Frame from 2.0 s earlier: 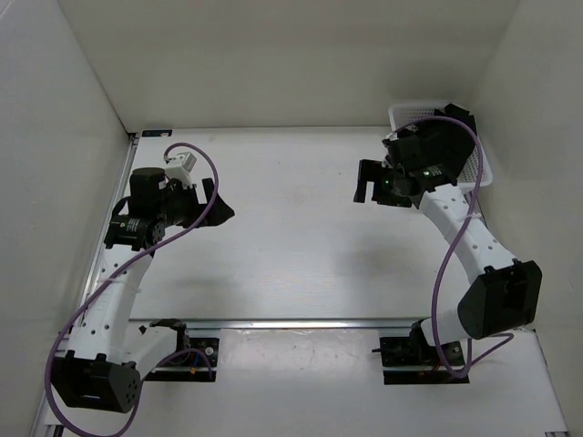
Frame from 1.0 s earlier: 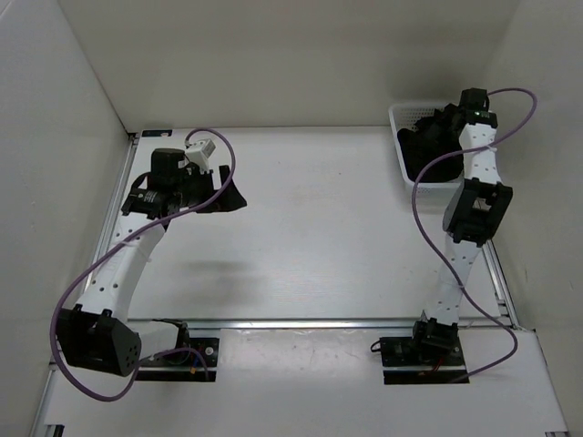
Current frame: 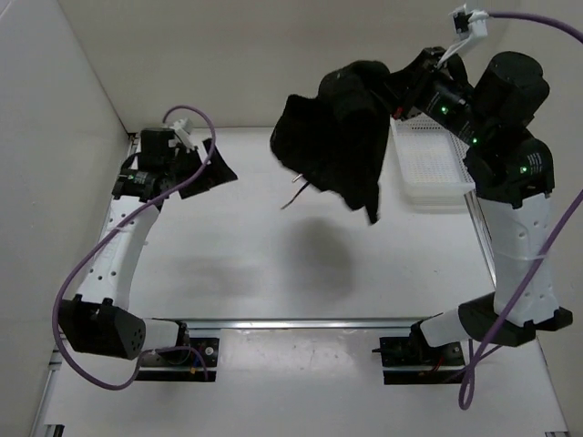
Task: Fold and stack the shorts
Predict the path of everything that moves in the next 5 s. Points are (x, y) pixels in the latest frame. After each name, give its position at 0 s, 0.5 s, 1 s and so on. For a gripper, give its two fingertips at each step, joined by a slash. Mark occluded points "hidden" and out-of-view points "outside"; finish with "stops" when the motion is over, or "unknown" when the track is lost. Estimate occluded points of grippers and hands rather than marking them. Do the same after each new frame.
black shorts: (333, 135) (302, 225) (289, 264) (289, 264) (288, 230) (284, 134) (288, 210) (288, 214) (290, 216) (292, 220) (295, 233)
robot's left gripper: (210, 186)/(236, 176) (200, 184)/(221, 174) (220, 283)/(246, 269) (222, 303)/(243, 289) (233, 268)/(233, 268) (211, 112)/(211, 112) (211, 254)/(238, 241) (191, 267)/(212, 251) (199, 259)/(202, 257) (199, 249)/(199, 249) (196, 231)/(208, 220)
robot's right gripper: (367, 79)/(367, 79) (338, 190)/(364, 193) (339, 245)/(366, 250) (327, 267)/(351, 276) (320, 230)/(320, 230) (343, 93)/(343, 93) (363, 262)/(386, 266) (346, 260)/(367, 275) (337, 268)/(345, 274) (352, 261)/(352, 261) (363, 273)/(384, 282)

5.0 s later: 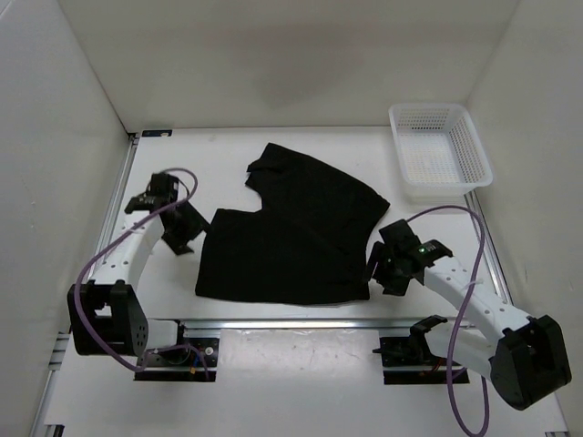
black shorts: (295, 233) (295, 233) (295, 233) (295, 233) (270, 233) (270, 233) (273, 236) (277, 233) stops
robot's left gripper: (194, 250)/(210, 234) (245, 177)/(254, 173) (258, 196)/(272, 191) (264, 196)/(264, 196) (233, 200)/(233, 200) (236, 202)/(236, 202) (237, 215)/(237, 215) (213, 182)/(220, 177) (233, 190)/(235, 189) (225, 159)/(225, 159) (226, 157)/(228, 156)
robot's right gripper: (363, 281)/(383, 290) (372, 220)/(383, 225) (375, 196)/(394, 205) (367, 193)/(389, 200) (346, 182)/(370, 184) (345, 185)/(347, 184) (352, 181)/(352, 181) (355, 180)/(355, 180) stops

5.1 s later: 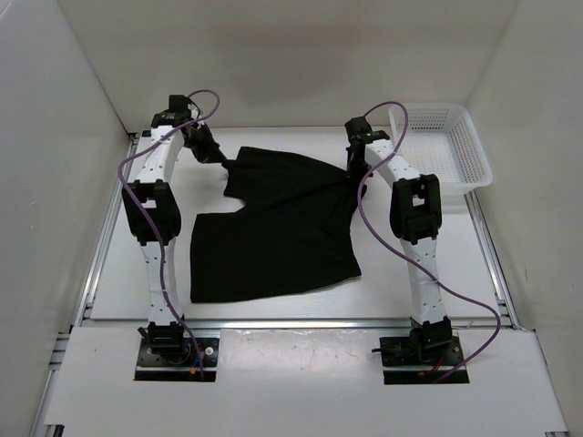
robot's left gripper: (226, 161)/(226, 161) (225, 184)/(234, 178) (236, 178)/(236, 178) (258, 188)/(259, 188) (250, 167)/(250, 167) (246, 190)/(262, 180) (257, 170)/(257, 170) (247, 131)/(247, 131) (238, 137)/(248, 127) (210, 139)/(218, 133) (199, 224)/(212, 213)
robot's right gripper: (357, 183)/(357, 183) (357, 183)/(357, 183) (357, 184)/(357, 184) (358, 185)/(358, 185) (358, 186)/(358, 186) (359, 187)/(359, 187) (359, 187)/(359, 187) (359, 187)/(359, 187) (358, 184)/(358, 184) (347, 174)/(367, 177) (357, 205)/(378, 210)

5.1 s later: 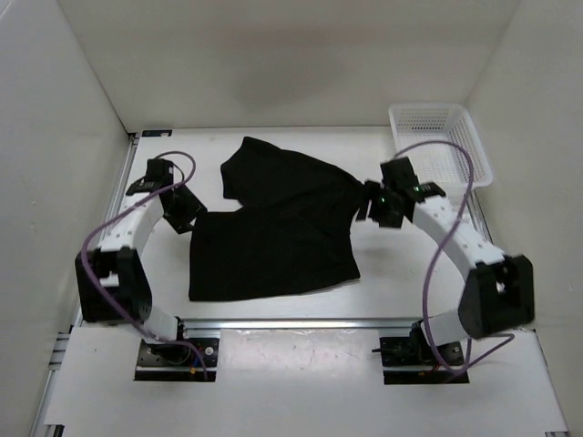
black shorts: (275, 225) (275, 225) (274, 223) (275, 224) (279, 225) (282, 225) (291, 216) (291, 207) (291, 207) (293, 205) (299, 202)
robot's left gripper: (195, 228)/(208, 216) (190, 269)/(203, 257) (191, 280)/(209, 260) (197, 283)/(215, 265) (207, 313)/(225, 296) (215, 296)/(215, 296) (215, 236)/(215, 236) (221, 202)/(221, 202) (221, 206)/(221, 206) (219, 208)/(219, 208) (211, 213)/(211, 213)
robot's right gripper: (357, 219)/(379, 224) (347, 273)/(367, 287) (350, 271)/(350, 271) (359, 275)/(359, 275) (360, 275)/(360, 275) (363, 276)/(363, 276) (377, 274)/(377, 274) (345, 264)/(358, 275) (322, 272)/(330, 287) (323, 277)/(327, 284) (354, 264)/(354, 264)

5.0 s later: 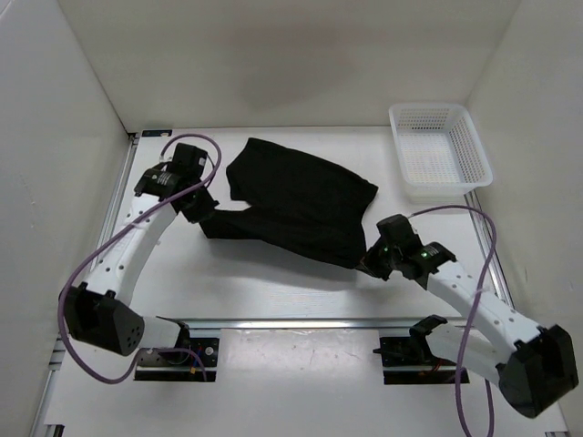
black shorts: (299, 202) (297, 204) (310, 198) (319, 197) (319, 197) (318, 199) (278, 215) (250, 226) stops
robot's left gripper: (210, 215)/(210, 215) (219, 188)/(219, 188) (250, 134)/(250, 134) (240, 136)/(266, 126) (233, 214)/(258, 206) (254, 199)/(254, 199) (209, 231)/(209, 231) (182, 219)/(196, 210) (190, 203)/(214, 195) (202, 203)/(202, 203) (184, 202)/(184, 202)
robot's right gripper: (357, 265)/(357, 265) (375, 261)/(375, 261) (384, 212)/(384, 212) (366, 192)/(389, 205) (377, 211)/(401, 225) (379, 212)/(403, 227) (374, 224)/(398, 237) (346, 214)/(348, 214) (311, 187)/(331, 183) (308, 186)/(308, 186) (319, 176)/(319, 176)

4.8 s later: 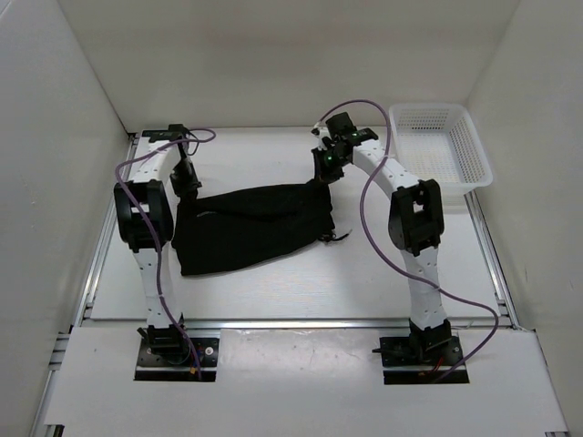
black shorts: (250, 226) (248, 217) (247, 218) (247, 217) (247, 217) (254, 214) (286, 209) (283, 205) (272, 209) (265, 212) (265, 212)
robot's left gripper: (193, 204)/(193, 204) (182, 192)/(185, 191) (162, 197)/(186, 184) (162, 227)/(185, 212) (163, 226)/(185, 211) (167, 226)/(190, 212) (200, 225)/(208, 220) (216, 225)/(221, 223) (215, 226)/(235, 214) (183, 208)/(202, 194) (228, 200)/(247, 192)
robot's right gripper: (314, 186)/(314, 186) (319, 167)/(319, 167) (317, 185)/(342, 187) (313, 202)/(334, 211) (312, 200)/(322, 207) (324, 200)/(324, 201) (352, 190)/(353, 190) (324, 161)/(326, 161) (258, 197)/(269, 190) (289, 181)/(302, 177) (321, 218)/(338, 216)

